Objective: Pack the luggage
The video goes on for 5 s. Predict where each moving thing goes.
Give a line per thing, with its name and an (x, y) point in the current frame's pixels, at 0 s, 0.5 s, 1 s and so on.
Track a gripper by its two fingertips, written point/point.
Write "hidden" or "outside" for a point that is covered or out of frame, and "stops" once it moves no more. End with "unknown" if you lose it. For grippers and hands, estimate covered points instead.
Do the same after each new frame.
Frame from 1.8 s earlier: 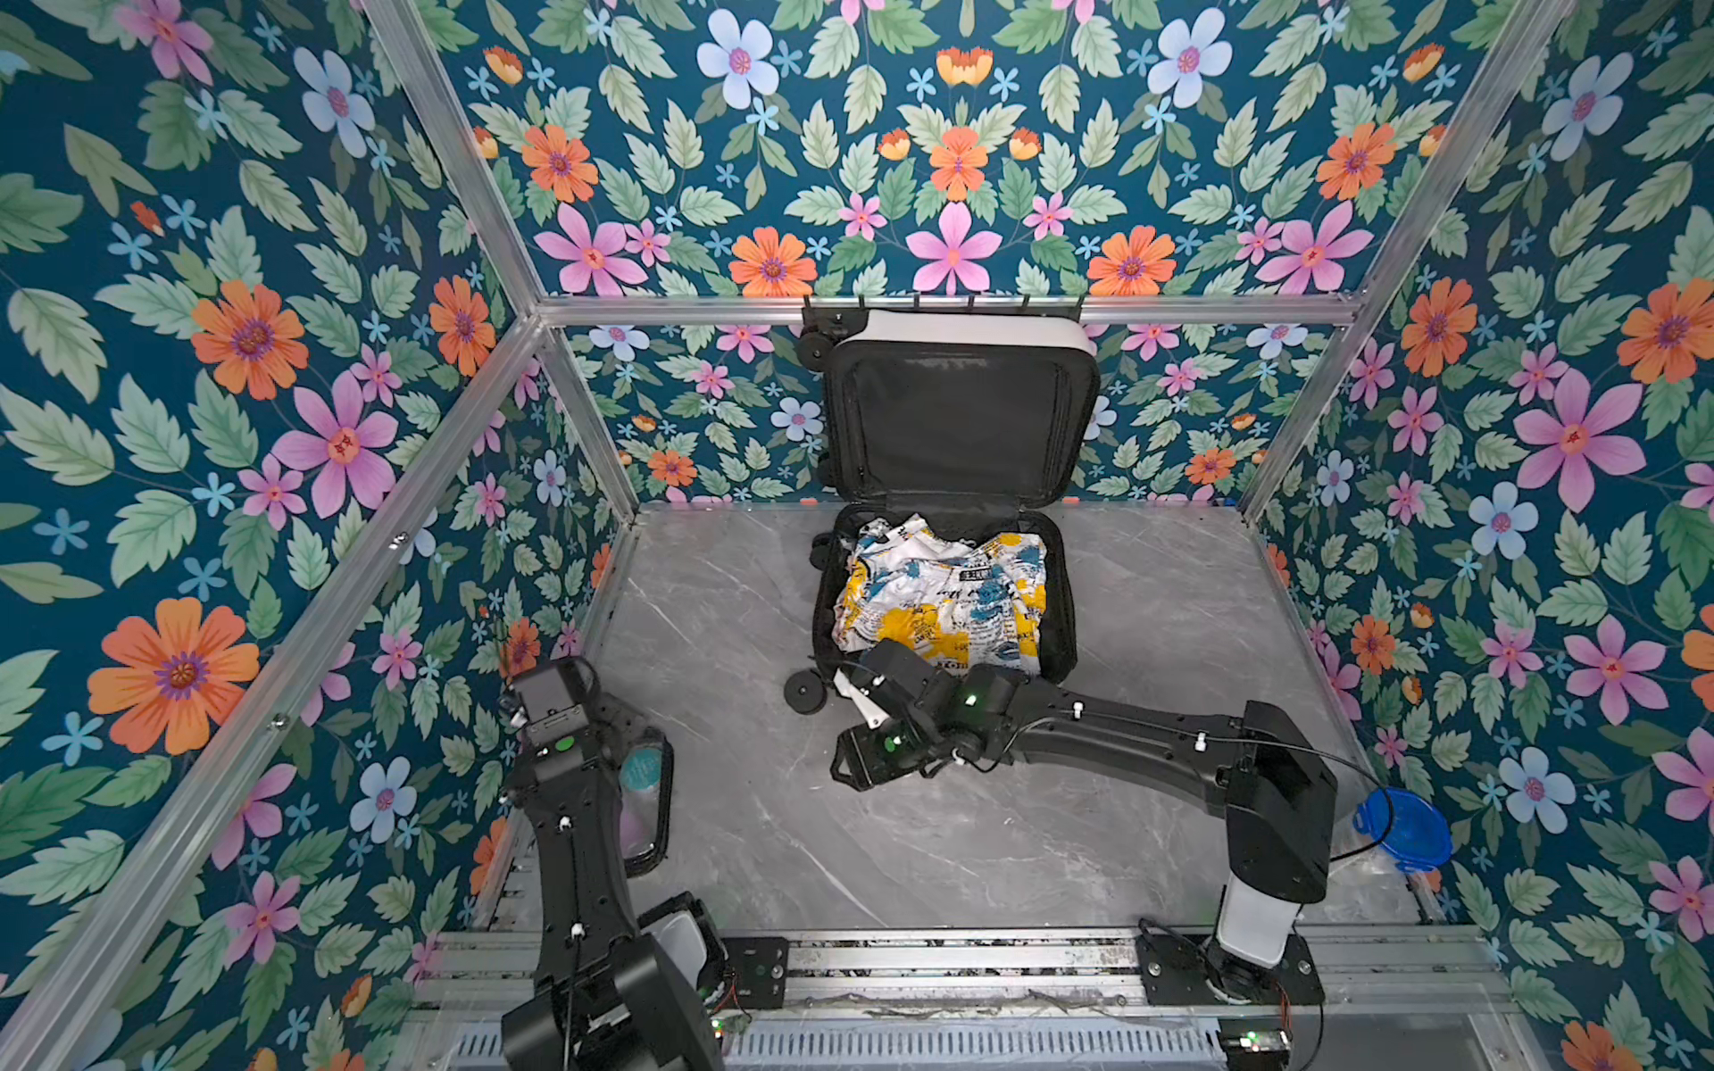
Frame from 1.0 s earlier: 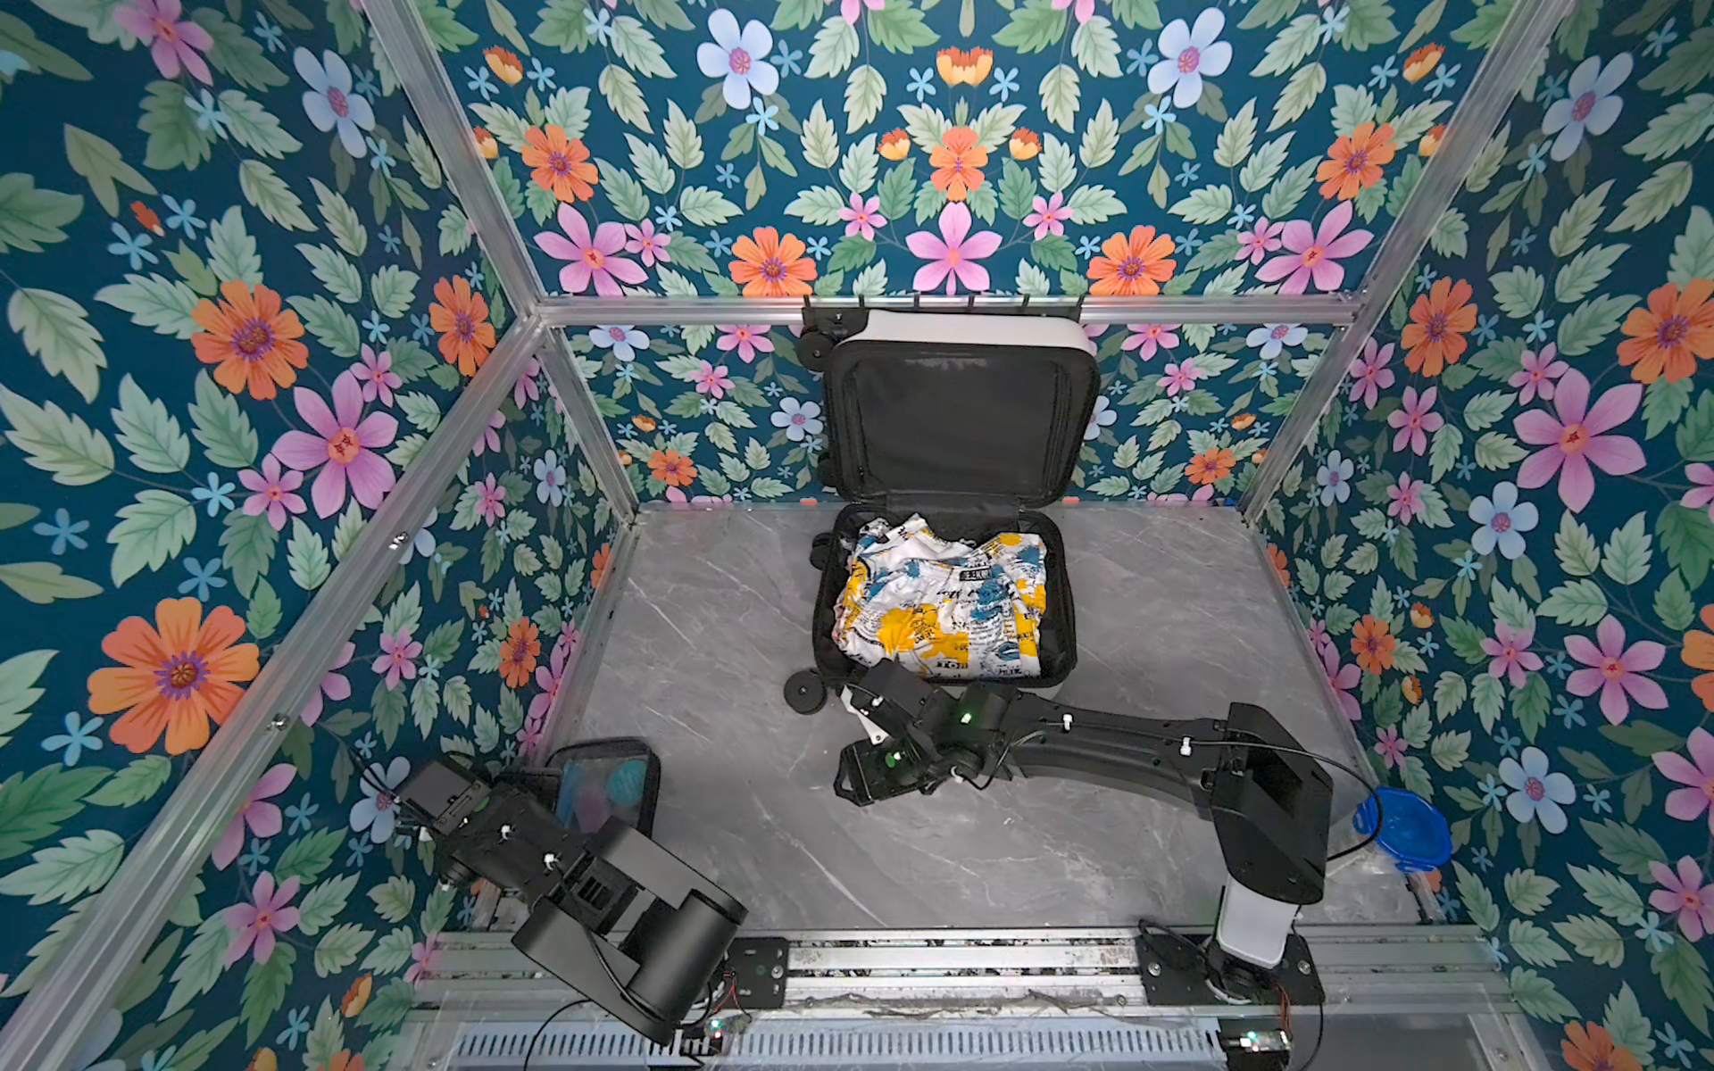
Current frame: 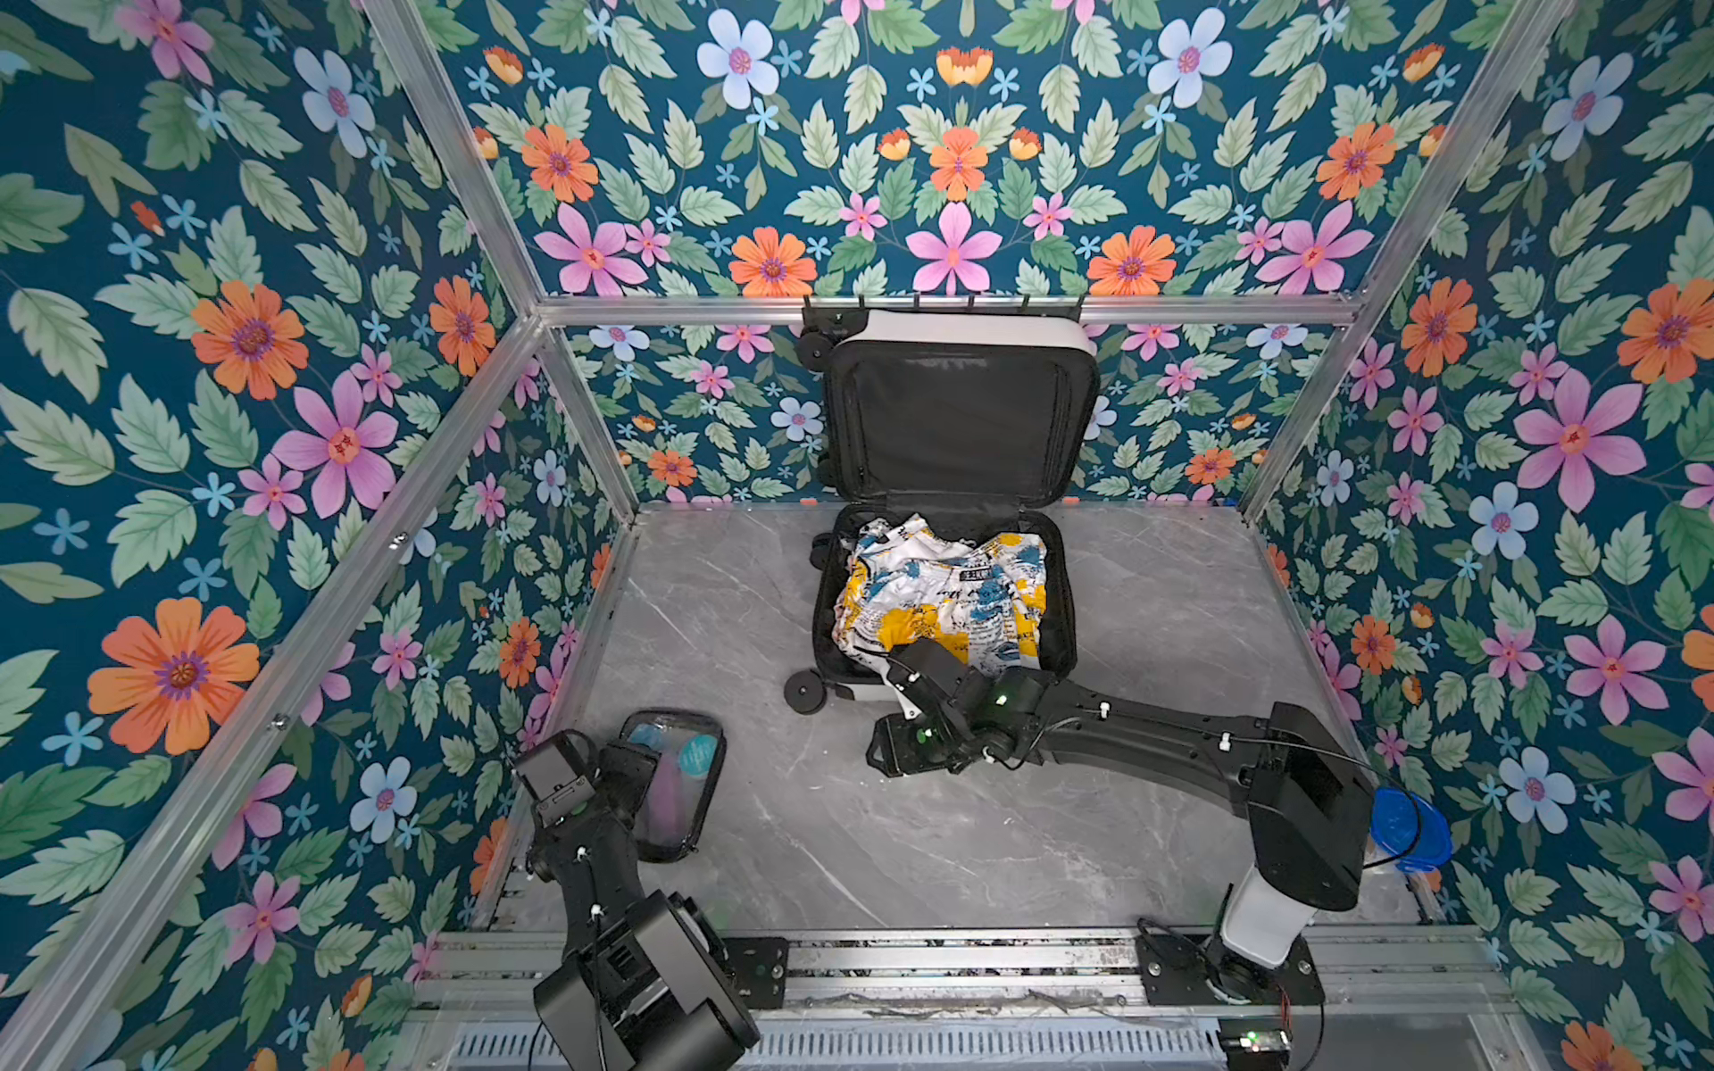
clear toiletry pouch with black trim: (664, 785) (675, 785) (675, 785) (691, 785) (726, 776) (734, 774) (734, 774) (735, 775) (771, 779) (835, 791) (864, 795)
robot's left gripper: (634, 793)/(651, 748) (621, 765)/(643, 714) (583, 772)/(608, 719) (629, 796)/(652, 747) (684, 819)/(705, 771) (665, 778)/(694, 732) (625, 697)/(653, 656) (652, 724)/(678, 688) (705, 748)/(732, 713) (759, 780)/(785, 743) (792, 780)/(819, 752)
robot's right gripper: (870, 757)/(901, 752) (875, 744)/(907, 741) (876, 750)/(908, 746) (877, 737)/(908, 733) (879, 728)/(910, 725) (874, 723)/(904, 723) (856, 744)/(887, 743) (873, 757)/(904, 756) (889, 749)/(919, 751) (907, 740)/(936, 747) (943, 759)/(970, 770)

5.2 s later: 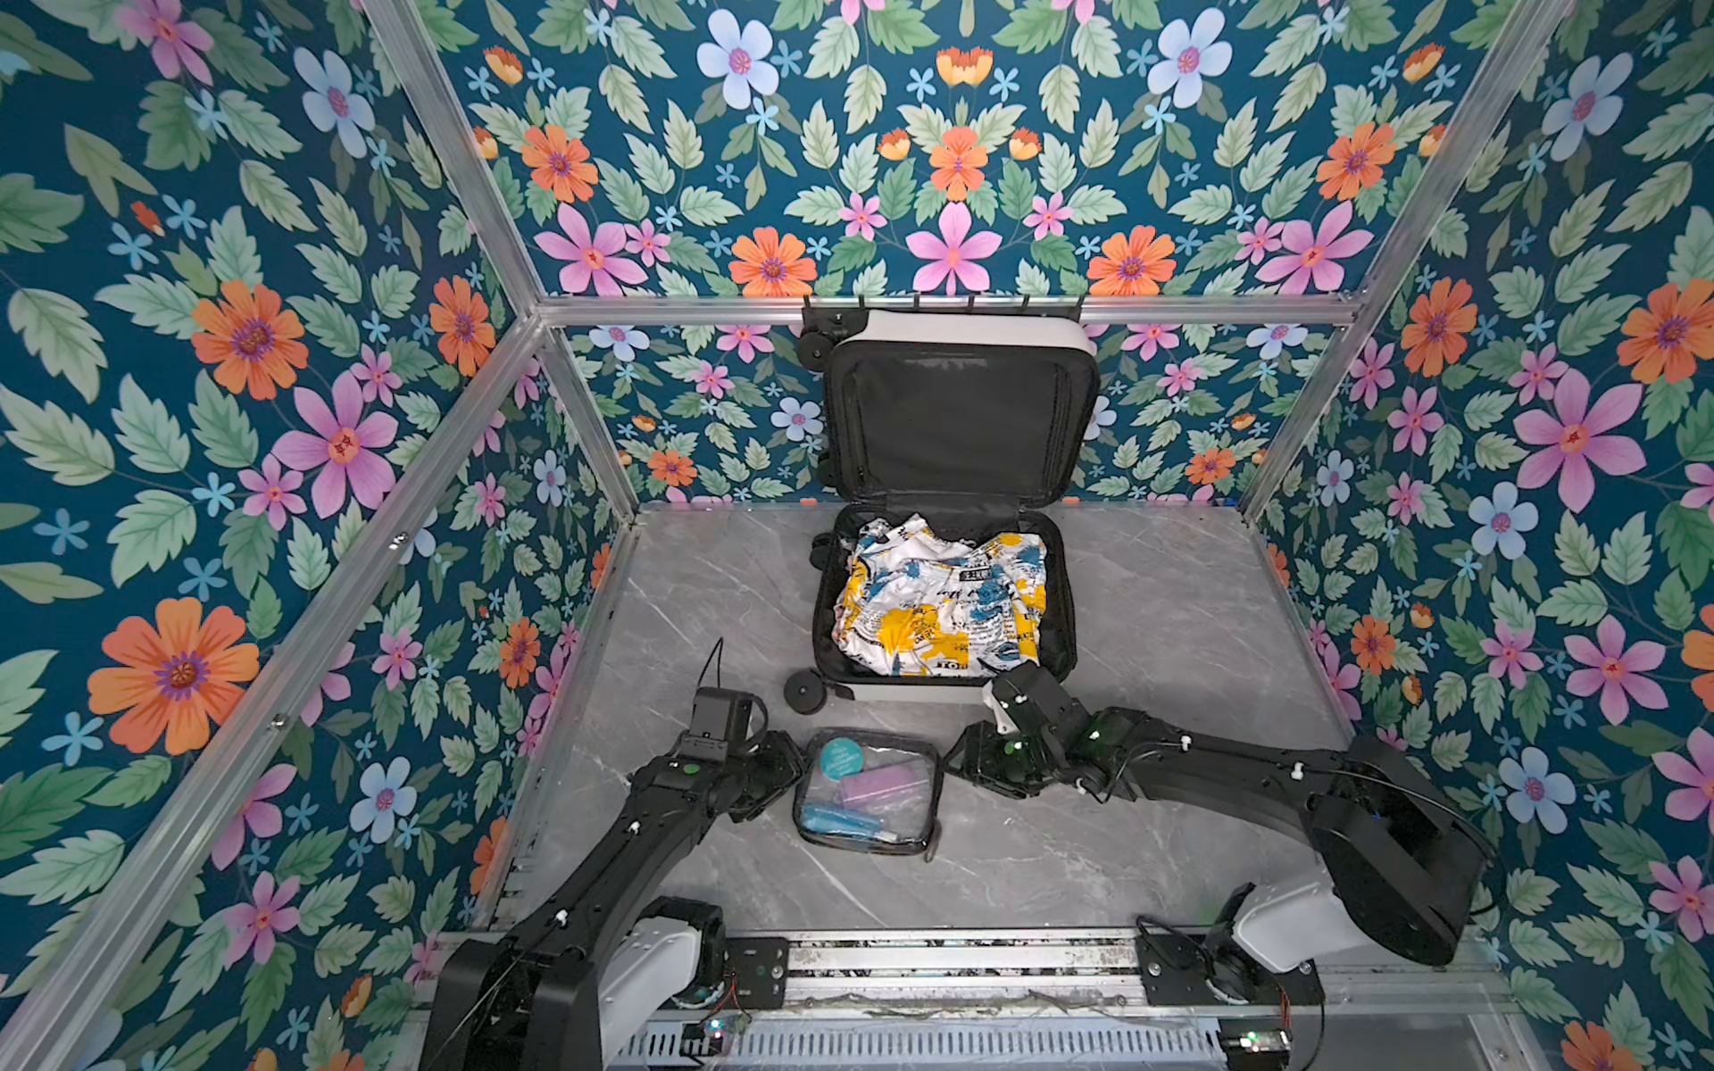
clear toiletry pouch with black trim: (868, 795) (865, 795) (872, 742) (880, 675) (888, 618) (894, 604) (901, 590) stops
robot's left gripper: (783, 785)/(812, 761) (806, 780)/(824, 766) (819, 753)/(821, 751) (822, 703)/(824, 702) (841, 568)/(843, 567) (857, 553)/(858, 552) (858, 563)/(859, 562) (849, 563)/(863, 551) (853, 538)/(869, 528) (869, 557)/(880, 551) (861, 537)/(875, 529)
robot's right gripper: (942, 766)/(969, 777) (911, 780)/(931, 788) (921, 775)/(923, 776) (930, 733)/(931, 734) (941, 586)/(942, 587) (944, 554)/(945, 555) (947, 567)/(948, 568) (949, 550)/(966, 560) (958, 548)/(967, 553) (947, 561)/(949, 562) (954, 552)/(965, 559)

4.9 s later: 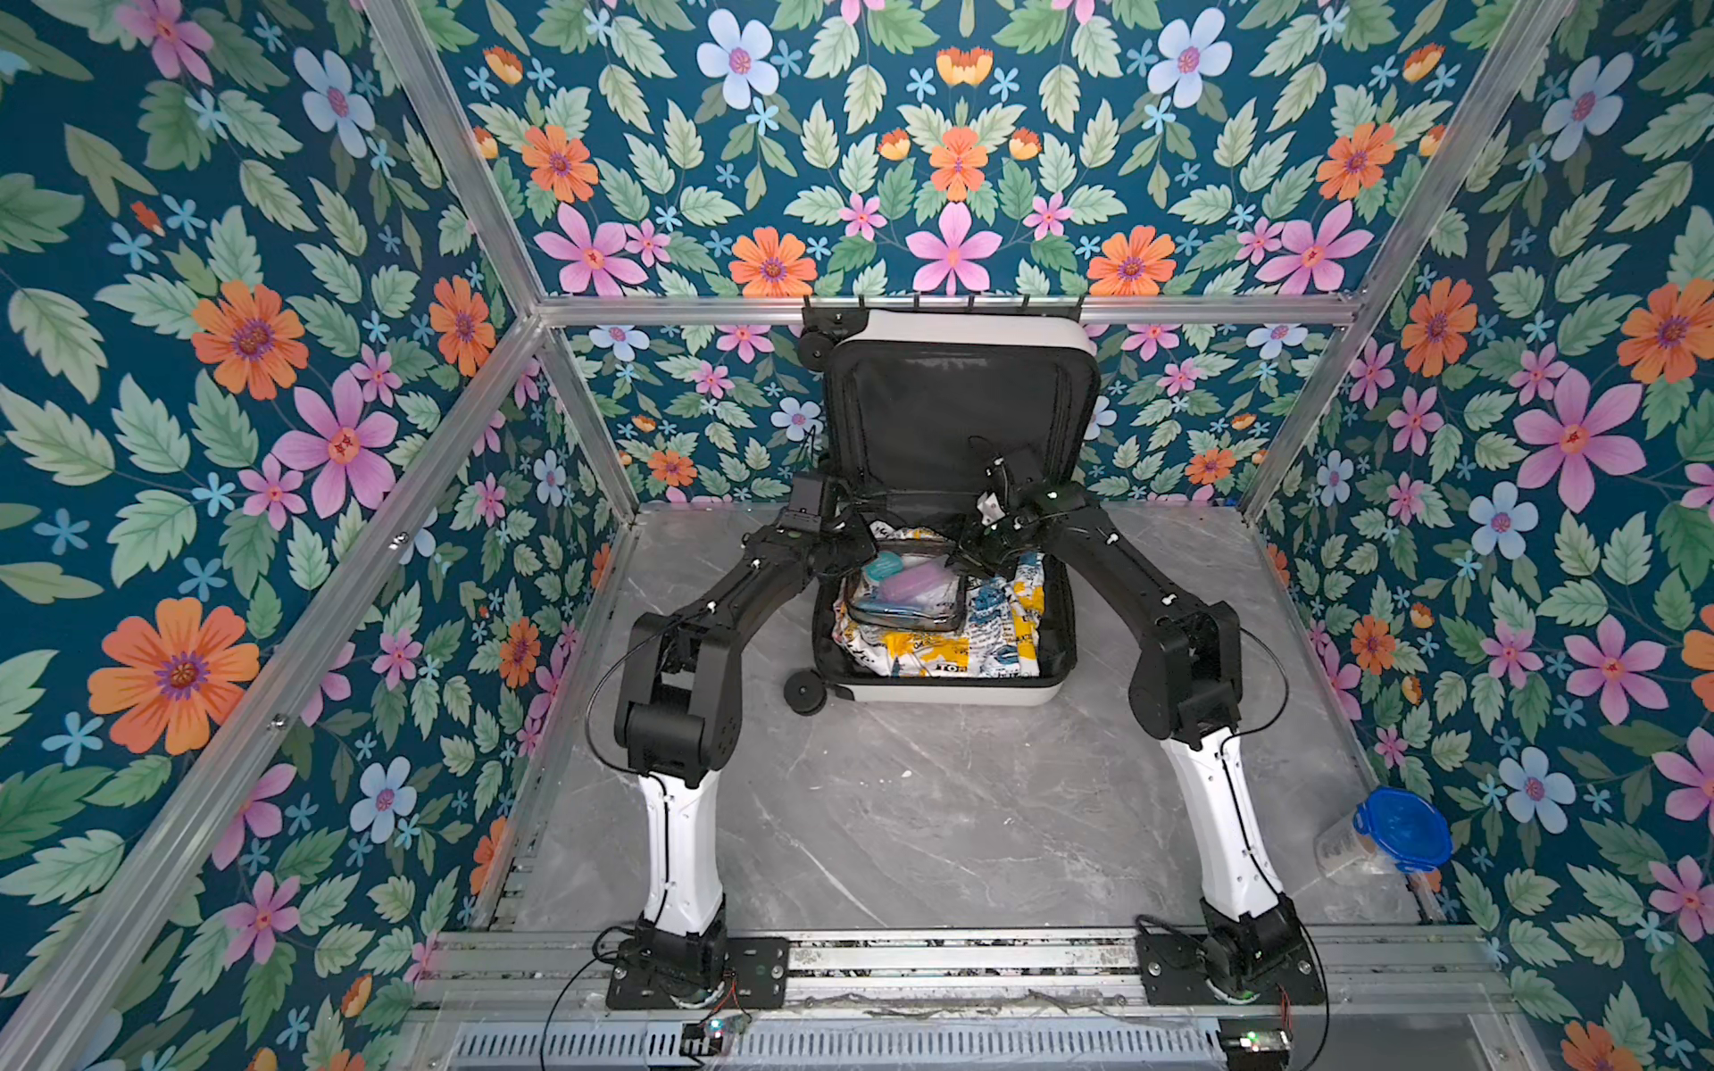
clear container with blue lid: (1385, 838) (1385, 838) (1385, 838) (1385, 838) (1385, 838) (1385, 838) (1385, 838) (1383, 838) (1382, 838) (1368, 827) (1277, 774)
robot's left gripper: (866, 550)/(879, 542) (877, 595)/(901, 590) (945, 702)/(971, 704) (1103, 706)/(1164, 740) (1128, 724)/(1185, 760) (1114, 735)/(1170, 768) (1111, 737)/(1167, 769) (1112, 737)/(1168, 768) (1113, 738)/(1168, 767) (1112, 738)/(1168, 767) (1050, 706)/(1103, 721)
robot's right gripper: (950, 561)/(957, 566) (1056, 609)/(1089, 624) (1259, 673)/(1340, 732) (1424, 769)/(1495, 859) (1400, 770)/(1462, 854) (1391, 775)/(1442, 859) (1385, 784)/(1429, 868) (1372, 792)/(1412, 874) (1371, 798)/(1407, 871) (1364, 793)/(1397, 864) (1263, 739)/(1315, 795)

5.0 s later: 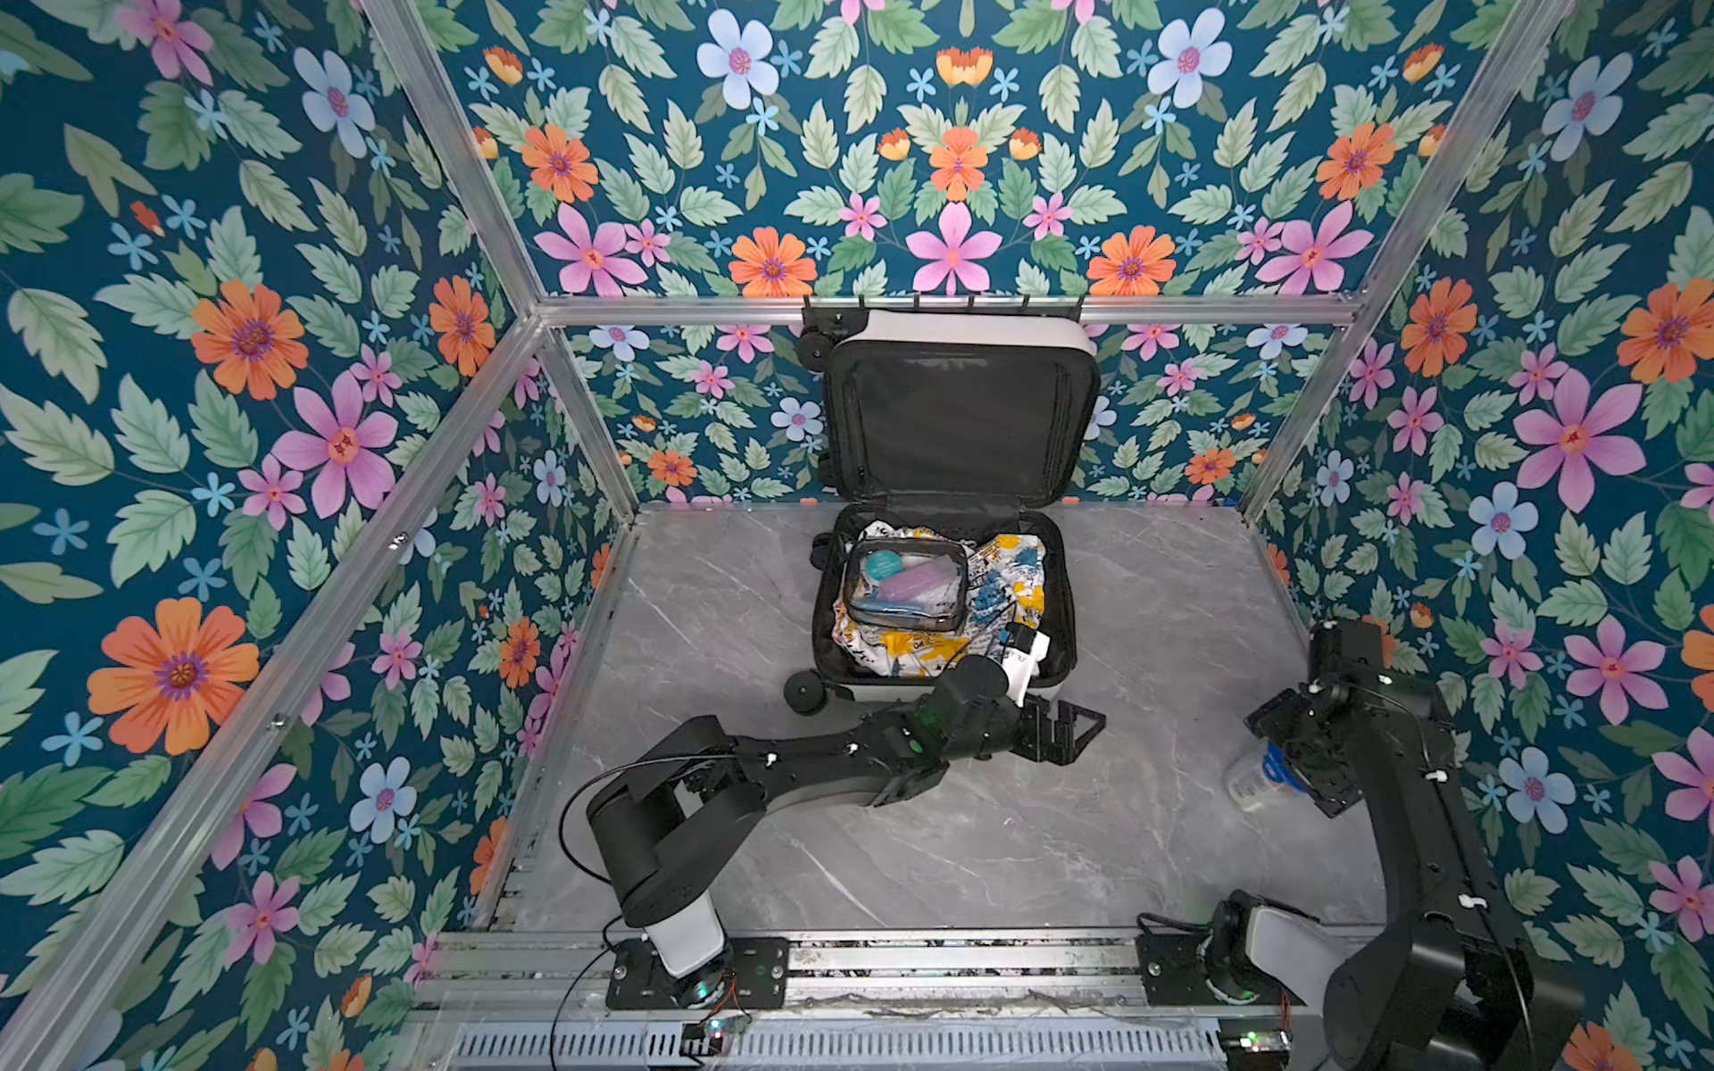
clear container with blue lid: (1277, 774) (1149, 734) (999, 742) (971, 739) (964, 742) (964, 742) (967, 742) (969, 736) (961, 694) (914, 640) (892, 638)
robot's left gripper: (1050, 706)/(1103, 721) (987, 668)/(1036, 672) (876, 663)/(923, 652) (818, 696)/(866, 678) (815, 702)/(864, 684) (800, 705)/(852, 687) (800, 713)/(851, 696) (806, 718)/(856, 701) (840, 707)/(869, 685) (818, 646)/(843, 621) (815, 634)/(848, 608)
robot's right gripper: (1263, 739)/(1315, 795) (1128, 705)/(1195, 727) (973, 723)/(1037, 718) (941, 733)/(1006, 724) (932, 740)/(1004, 731) (931, 730)/(1005, 727) (937, 720)/(1008, 726) (944, 713)/(1009, 721) (949, 674)/(1007, 696) (923, 601)/(963, 637) (897, 603)/(924, 645)

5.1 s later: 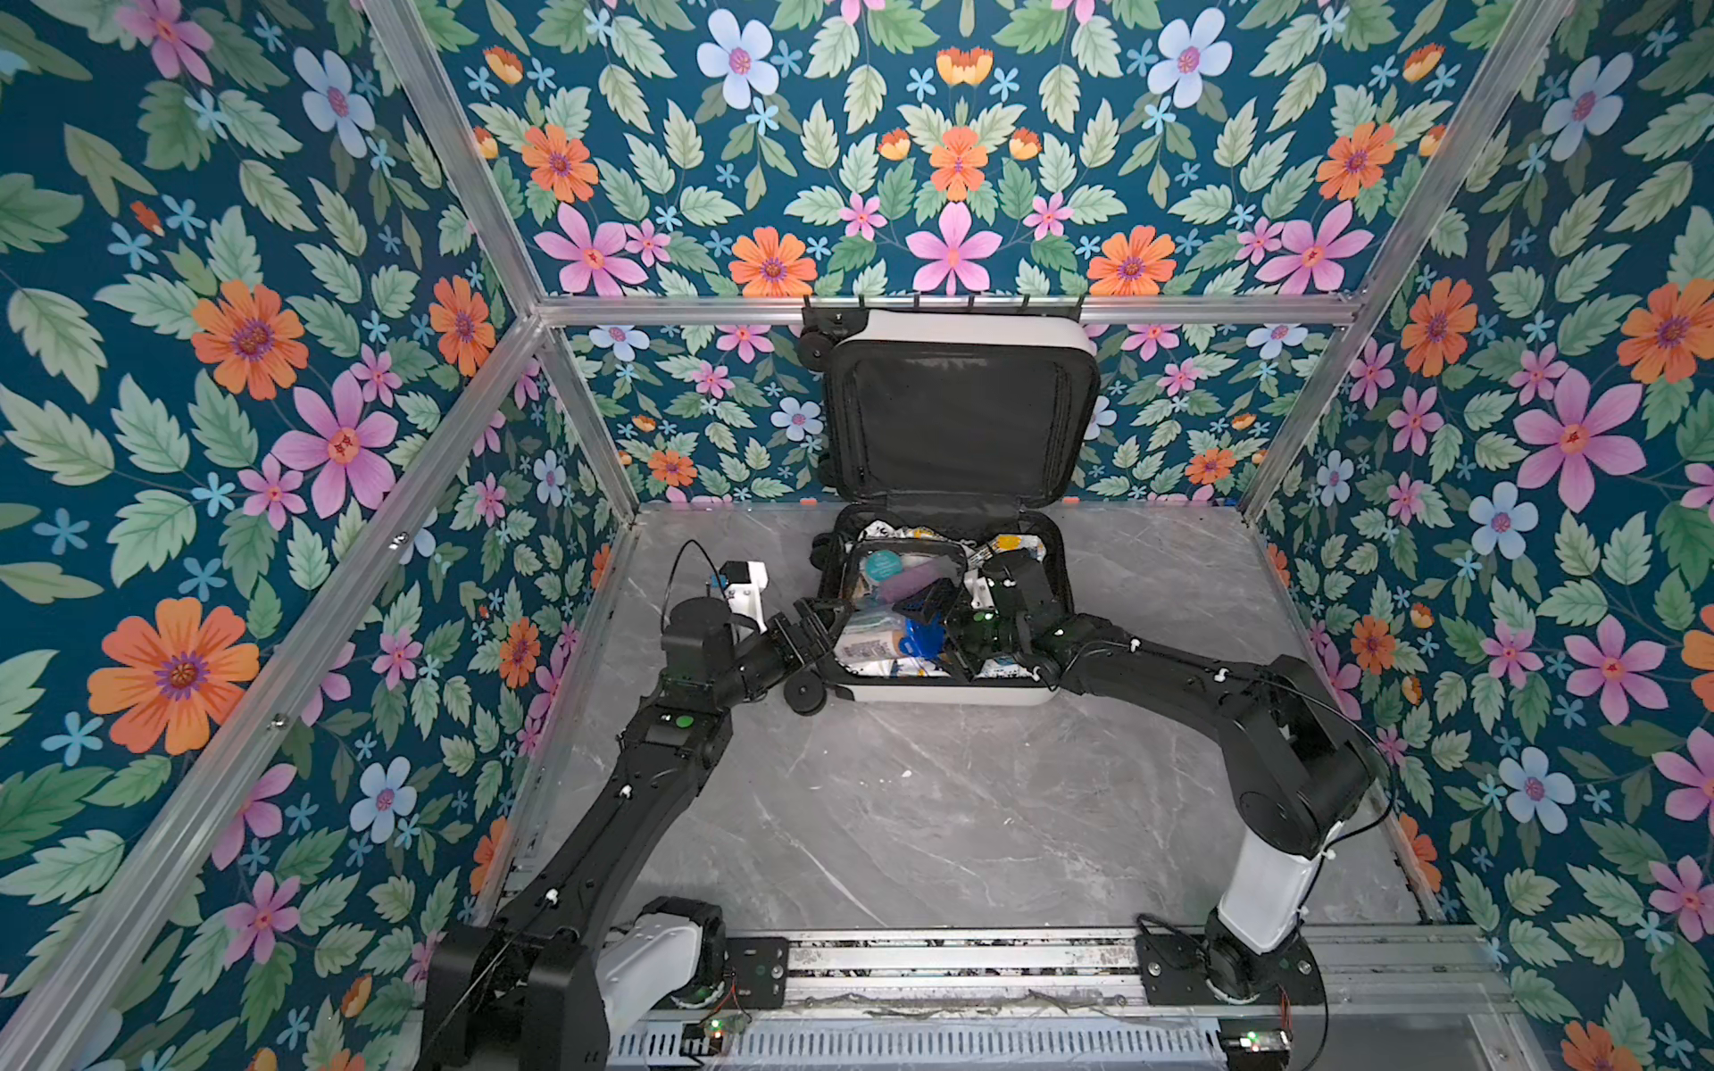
robot's left gripper: (818, 630)/(853, 605) (861, 615)/(900, 590) (866, 621)/(903, 594) (867, 615)/(904, 589) (836, 580)/(878, 557) (791, 530)/(832, 503) (722, 403)/(785, 391) (746, 386)/(788, 360) (782, 367)/(796, 343) (804, 366)/(820, 344) (822, 377)/(839, 356)
robot's right gripper: (898, 607)/(924, 649) (904, 611)/(930, 654) (911, 615)/(947, 661) (949, 613)/(989, 643) (947, 649)/(950, 651) (944, 616)/(952, 620) (1041, 447)/(1083, 475) (1101, 383)/(1142, 430) (1112, 324)/(1143, 370) (1087, 334)/(1105, 378) (1077, 340)/(1095, 381)

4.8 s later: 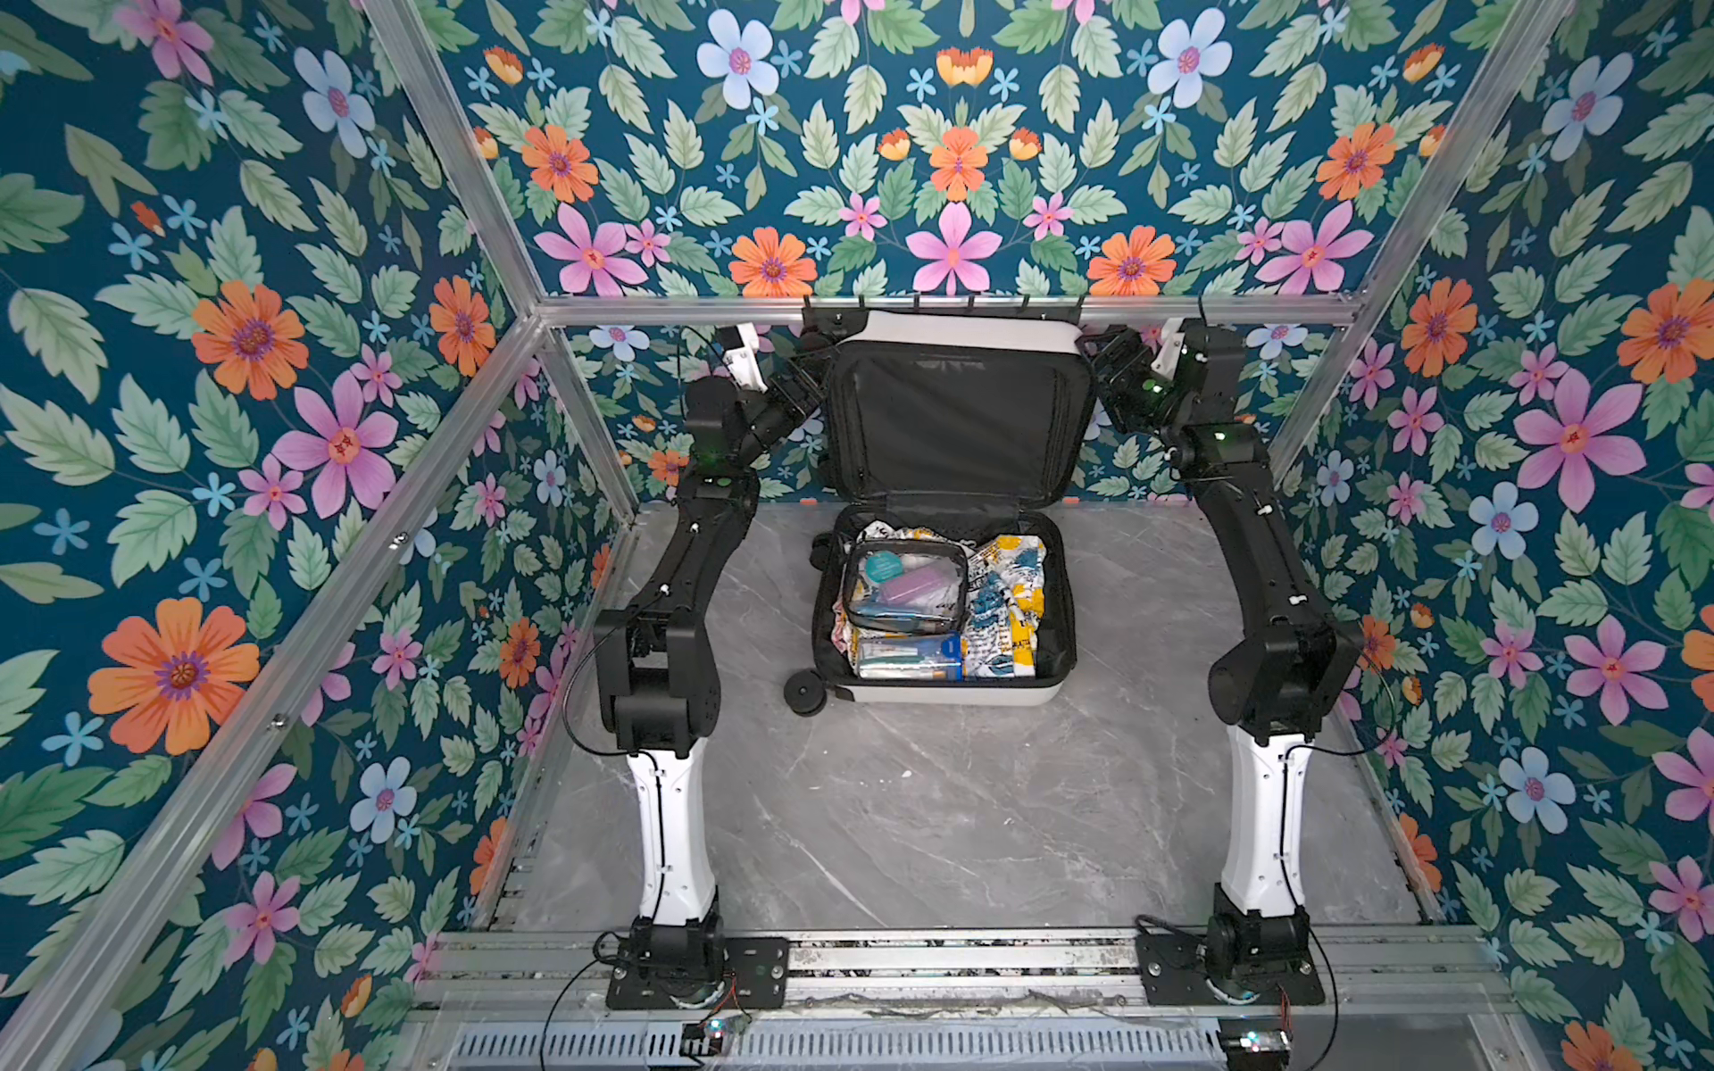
white hard-shell suitcase: (945, 503) (945, 511) (945, 570) (944, 581) (942, 592) (939, 608) (942, 627) (945, 635) (945, 635) (941, 635) (933, 625)
robot's left gripper: (819, 369)/(837, 348) (817, 393)/(835, 376) (775, 505)/(800, 490) (734, 590)/(782, 567) (748, 583)/(785, 564) (788, 623)/(822, 612) (842, 718)/(878, 713) (806, 666)/(855, 664) (726, 549)/(768, 534) (766, 610)/(797, 596) (785, 634)/(814, 623)
robot's right gripper: (1081, 338)/(1099, 381) (1085, 365)/(1104, 406) (1110, 461)/(1130, 501) (1131, 564)/(1169, 601) (1097, 555)/(1135, 585) (1067, 541)/(1104, 565) (1032, 511)/(1066, 533) (1126, 539)/(1162, 571) (1107, 674)/(1144, 703) (1053, 686)/(1090, 711) (1034, 656)/(1074, 675)

